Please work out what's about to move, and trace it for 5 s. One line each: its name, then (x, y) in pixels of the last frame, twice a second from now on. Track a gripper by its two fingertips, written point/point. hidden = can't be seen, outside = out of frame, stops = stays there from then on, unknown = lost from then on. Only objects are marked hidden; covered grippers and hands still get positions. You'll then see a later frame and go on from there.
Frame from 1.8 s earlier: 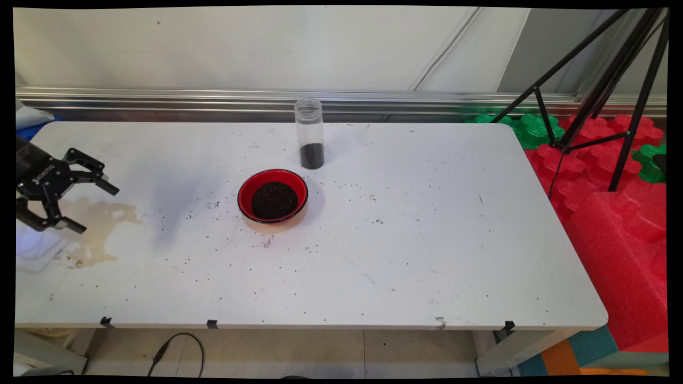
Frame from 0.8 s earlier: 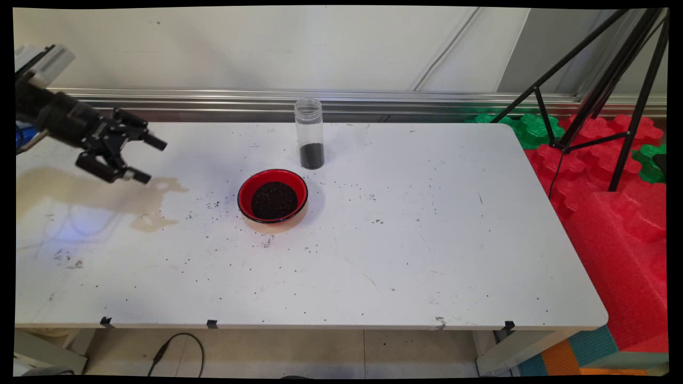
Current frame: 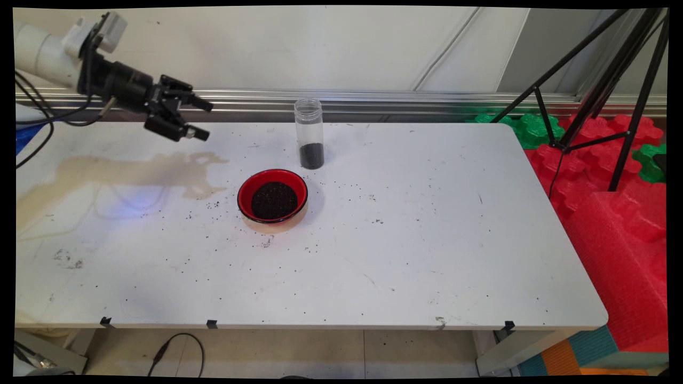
black two-finger gripper: (211, 108)/(207, 137) (233, 93)/(232, 121) (253, 86)/(254, 113) (273, 92)/(273, 119) (292, 98)/(291, 125) (300, 106)/(299, 133) (307, 113)/(306, 140) (311, 116)/(310, 145) (316, 118)/(316, 145) (320, 124)/(319, 142) (318, 112)/(318, 130)

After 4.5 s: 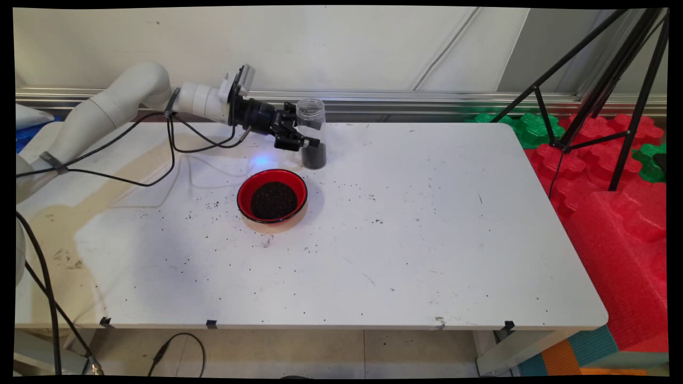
clear plastic bottle: (313, 134) (310, 122) (307, 109) (294, 96) (278, 93) (269, 103) (267, 114) (265, 123) stops
black two-finger gripper: (320, 125)/(319, 143) (318, 113)/(318, 131) (316, 100)/(316, 118) (304, 86)/(304, 106) (286, 83)/(287, 105) (279, 93)/(278, 118) (277, 102)/(276, 128) (276, 111)/(274, 138) (277, 118)/(273, 144) (278, 119)/(273, 144) (280, 117)/(275, 139)

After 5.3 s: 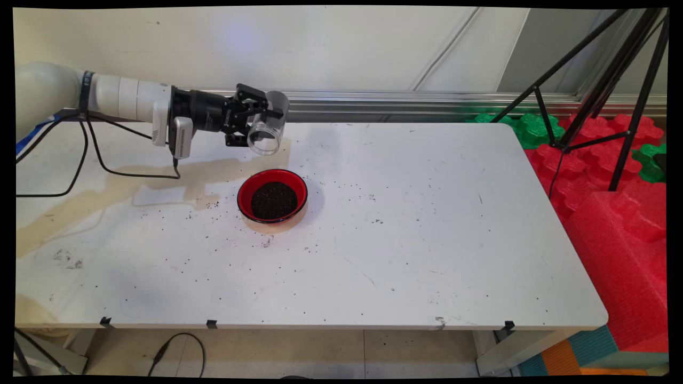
black two-finger gripper: (282, 114)/(276, 135) (284, 112)/(279, 129) (285, 110)/(280, 126) stops

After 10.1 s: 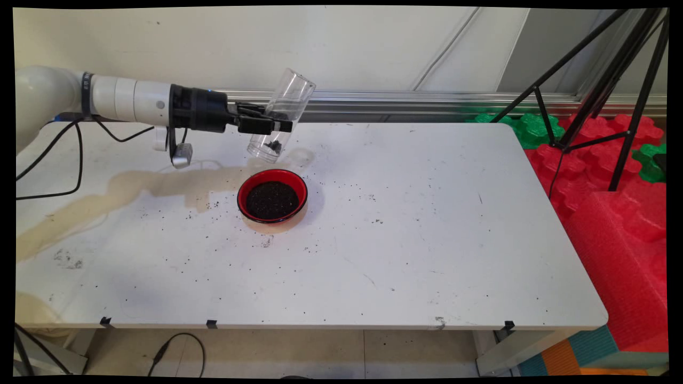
clear plastic bottle: (282, 116) (279, 115) (276, 115) (274, 116) (272, 117) (270, 131) (268, 140) (269, 136) (273, 122) (282, 111) (292, 104)
black two-finger gripper: (289, 117)/(291, 127) (288, 119)/(290, 126) (288, 121)/(287, 123) (287, 116)/(283, 124) (286, 112)/(279, 127) (285, 122)/(277, 144) (285, 129)/(276, 156) (284, 126)/(278, 154) (285, 112)/(283, 140) (292, 101)/(292, 126) (301, 94)/(303, 115)

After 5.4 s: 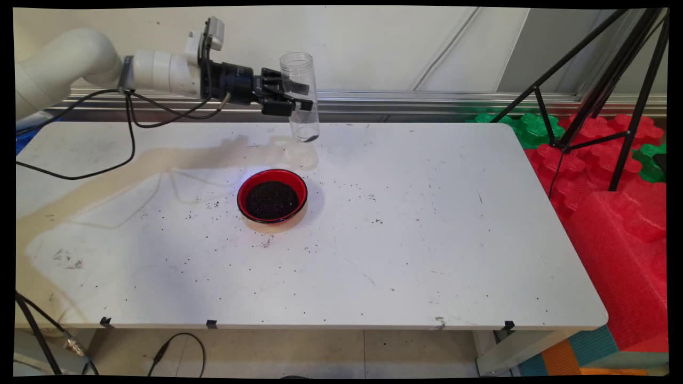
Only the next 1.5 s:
clear plastic bottle: (301, 98) (306, 110) (311, 123) (315, 132)
black two-finger gripper: (308, 89)/(312, 106) (313, 101)/(317, 116) (318, 114)/(322, 127) (321, 125)/(326, 135)

